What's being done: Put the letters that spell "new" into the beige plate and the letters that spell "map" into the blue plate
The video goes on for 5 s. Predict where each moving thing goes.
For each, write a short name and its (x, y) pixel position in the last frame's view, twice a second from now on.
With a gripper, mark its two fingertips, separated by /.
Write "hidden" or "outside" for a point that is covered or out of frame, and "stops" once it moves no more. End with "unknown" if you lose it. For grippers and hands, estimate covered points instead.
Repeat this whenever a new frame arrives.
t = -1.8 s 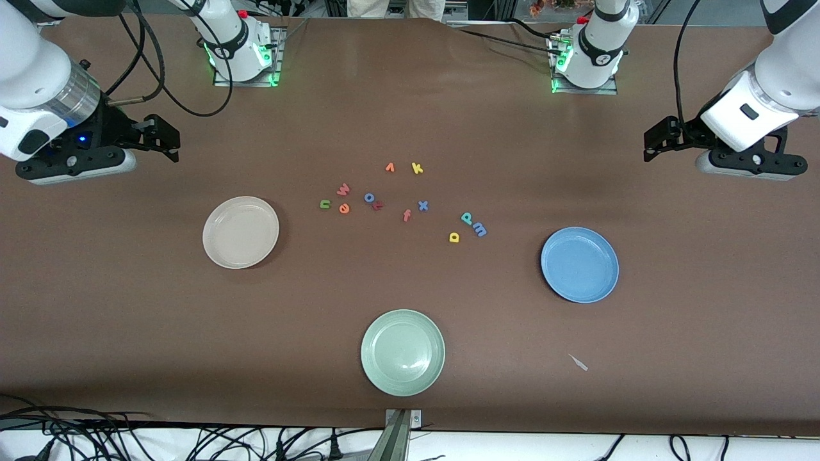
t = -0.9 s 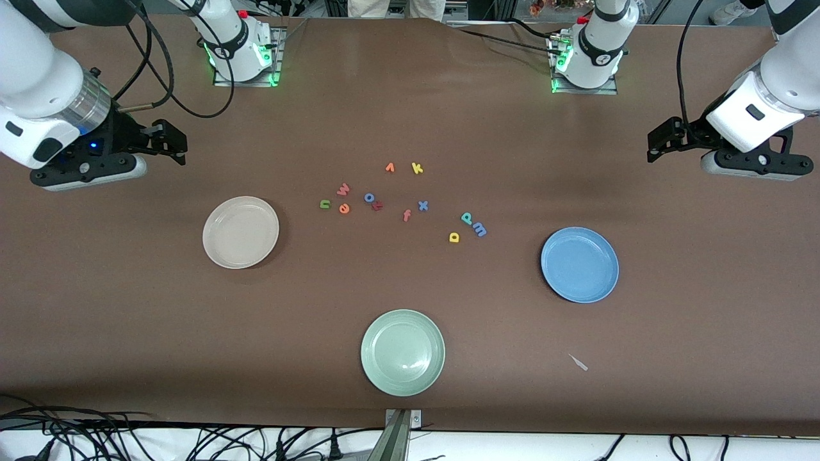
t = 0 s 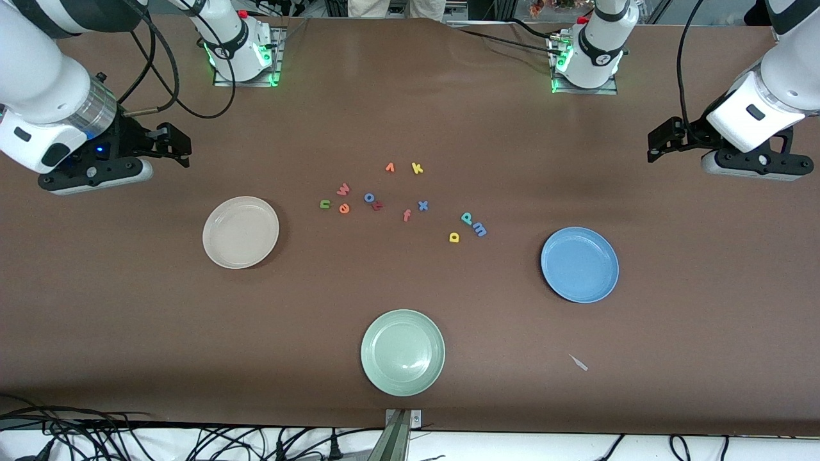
robot's right gripper: (133, 173)/(185, 164) (134, 174)/(186, 164) (135, 174)/(186, 165) (135, 175)/(187, 165) (137, 176)/(188, 166) (137, 176)/(188, 167) (138, 176)/(189, 167) (138, 176)/(189, 167) (144, 178)/(194, 168) (159, 177)/(206, 166) (195, 177)/(238, 169)

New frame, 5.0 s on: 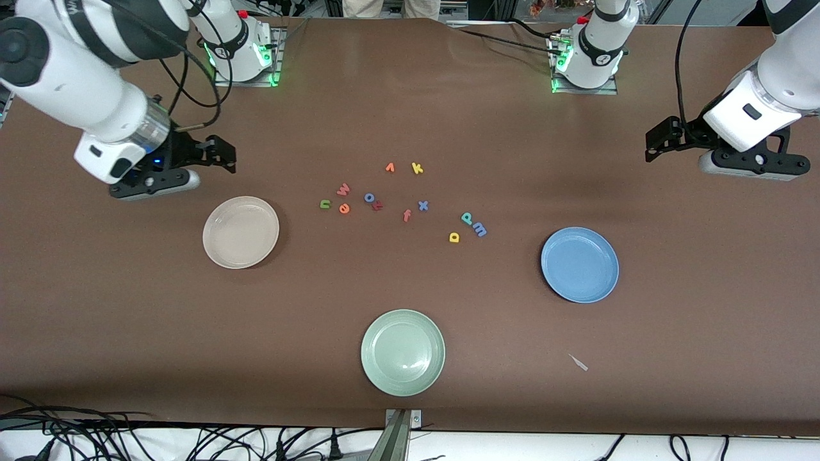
robot's left gripper: (648, 158)/(697, 163) (628, 162)/(676, 169) (551, 212)/(590, 222) (499, 250)/(533, 243) (471, 259)/(499, 244) (476, 251)/(498, 239) (470, 236)/(490, 224) (476, 232)/(489, 224) (474, 234)/(488, 224) (476, 232)/(483, 227) (492, 237)/(500, 233)
robot's right gripper: (190, 178)/(233, 170) (246, 168)/(286, 164) (281, 162)/(318, 160) (291, 177)/(323, 175) (286, 180)/(320, 178) (301, 185)/(334, 185) (305, 193)/(337, 193) (306, 199)/(337, 200) (308, 202)/(336, 203) (320, 205)/(329, 206) (304, 213)/(314, 213)

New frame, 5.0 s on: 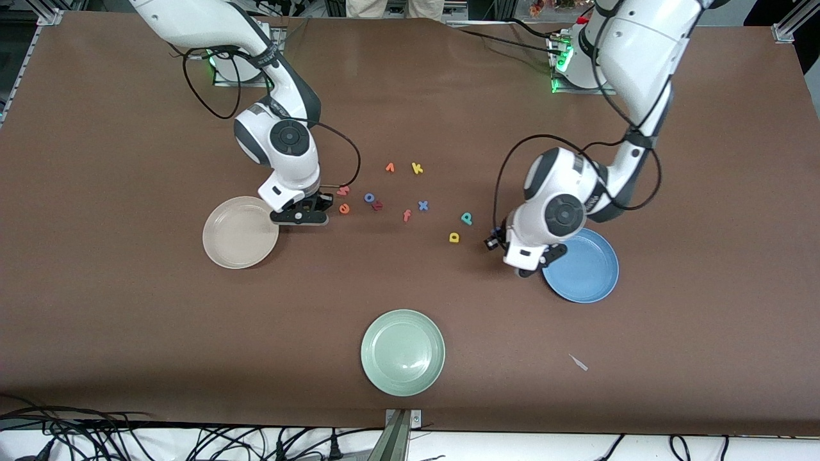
robot's left gripper: (495, 238)/(503, 234) (567, 260)/(577, 258) (559, 263)/(584, 261) (490, 235)/(525, 232) (450, 221)/(481, 214) (456, 221)/(477, 216) (462, 220)/(471, 218) (497, 229)/(508, 228) (570, 254)/(581, 254) (541, 247)/(573, 250) (472, 232)/(507, 231)
robot's right gripper: (302, 214)/(312, 214) (256, 229)/(266, 227) (244, 225)/(268, 223) (278, 214)/(308, 214) (324, 207)/(352, 207) (332, 206)/(359, 207) (337, 207)/(356, 207) (340, 211)/(350, 211) (329, 217)/(339, 217) (261, 228)/(271, 226) (211, 220)/(225, 217)

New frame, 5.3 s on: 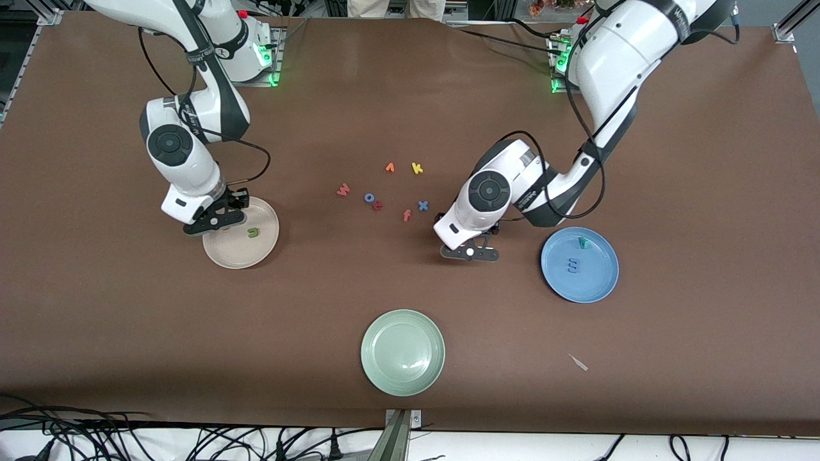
red letter w: (342, 190) hidden hidden hidden hidden hidden hidden hidden hidden hidden (238, 227)
robot's left gripper: (446, 228)/(479, 232) (438, 231)/(467, 238) (448, 238)/(461, 242) (466, 249)/(475, 252) (542, 263)/(553, 268) (552, 260)/(576, 270) (558, 252)/(599, 266) (610, 221)/(663, 230) (656, 179)/(709, 181) (647, 163)/(698, 165) (651, 163)/(702, 164)
robot's right gripper: (219, 218)/(240, 212) (294, 200)/(315, 198) (332, 187)/(352, 187) (331, 192)/(350, 192) (336, 193)/(348, 193) (330, 200)/(342, 200) (282, 217)/(296, 214) (219, 224)/(233, 220) (218, 222)/(242, 215) (219, 226)/(248, 218) (217, 214)/(252, 206)

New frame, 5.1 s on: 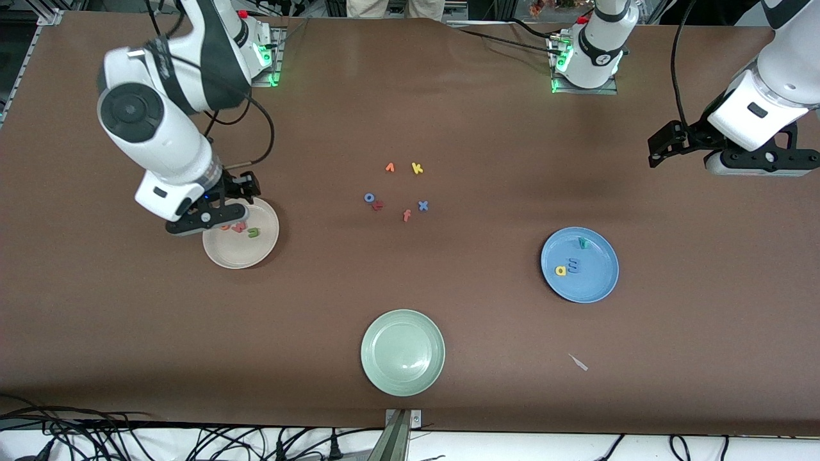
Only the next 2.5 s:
robot's right gripper: (212, 208)/(249, 200) (179, 180)/(228, 169) (150, 163)/(201, 154) (137, 159)/(187, 150) (108, 157)/(158, 153) (104, 157)/(154, 153)

